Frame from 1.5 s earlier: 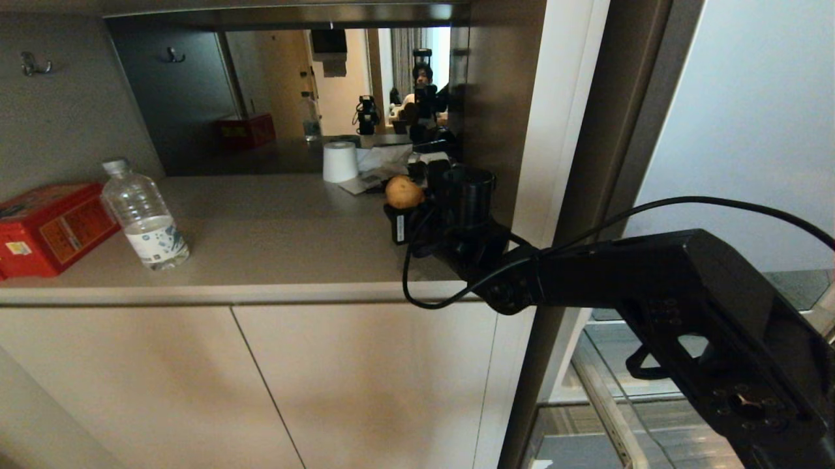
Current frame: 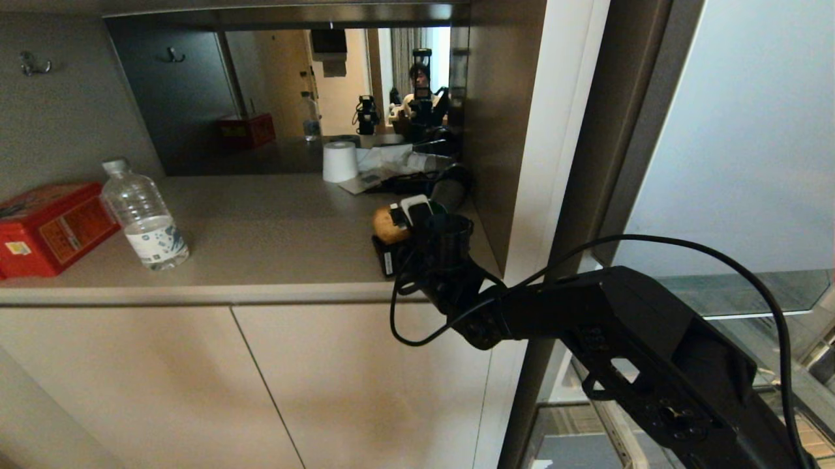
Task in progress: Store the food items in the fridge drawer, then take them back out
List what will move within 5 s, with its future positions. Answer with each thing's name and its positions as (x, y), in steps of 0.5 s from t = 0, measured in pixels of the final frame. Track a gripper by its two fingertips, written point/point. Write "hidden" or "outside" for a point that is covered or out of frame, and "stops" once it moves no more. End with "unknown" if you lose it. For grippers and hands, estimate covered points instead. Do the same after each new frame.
potato: (391, 225) (380, 227) (377, 227) stops
robot's right gripper: (375, 233)/(410, 223) (370, 237)/(415, 224) (372, 211)/(424, 200) (392, 191)/(434, 183) (453, 291)/(454, 290) (551, 393)/(552, 392) (730, 366)/(732, 366) outside outside outside outside

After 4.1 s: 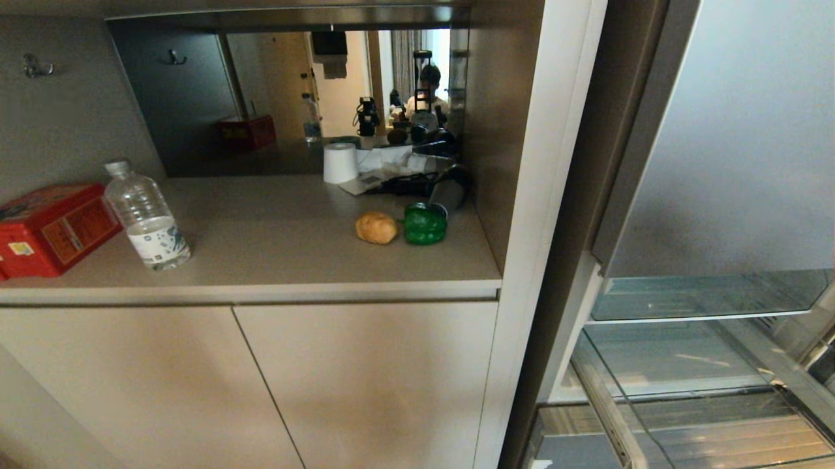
potato: (377, 227) (377, 227) (371, 228) (342, 234) (289, 243) (237, 252) (219, 255) stops
clear plastic fridge drawer: (720, 410) (720, 410) (714, 409) (688, 402) (644, 389) (599, 376) (581, 368) (565, 348) (550, 328) (543, 319) (538, 310)
robot's right gripper: outside outside outside outside outside (765, 412)/(767, 413) (703, 382)/(704, 382) (657, 341)/(658, 342) (608, 293)/(608, 293) (584, 290)/(585, 291) (631, 280)/(632, 280)

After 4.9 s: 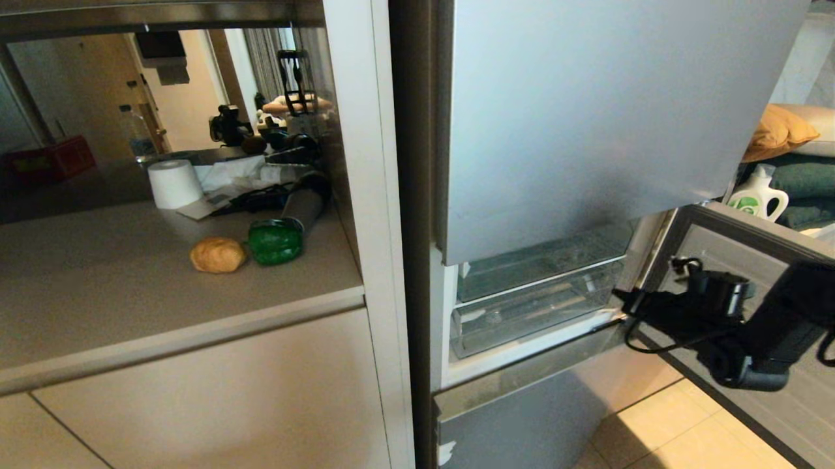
robot's right gripper: (617, 288)/(618, 289) outside outside outside stops

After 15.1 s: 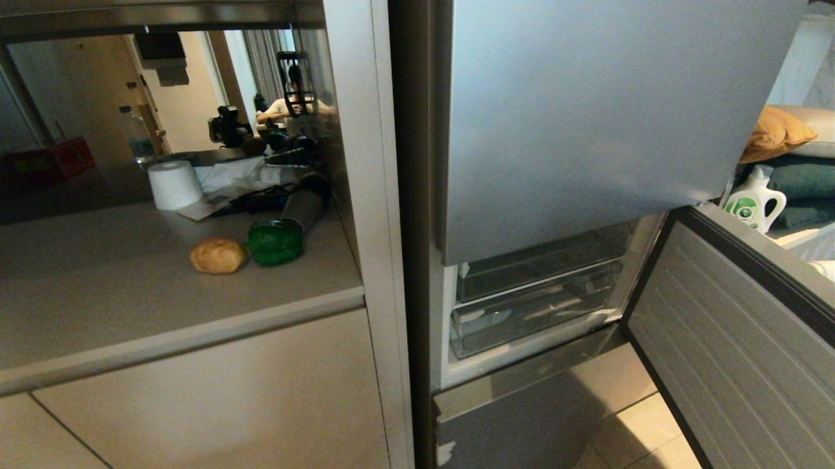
potato: (219, 255) (219, 255) (219, 255) (219, 255) (219, 255) (222, 253) (231, 245) (243, 233) stops
clear plastic fridge drawer: (536, 310) (536, 310) (536, 310) (536, 310) (536, 310) (535, 307) (531, 298) (528, 288) stops

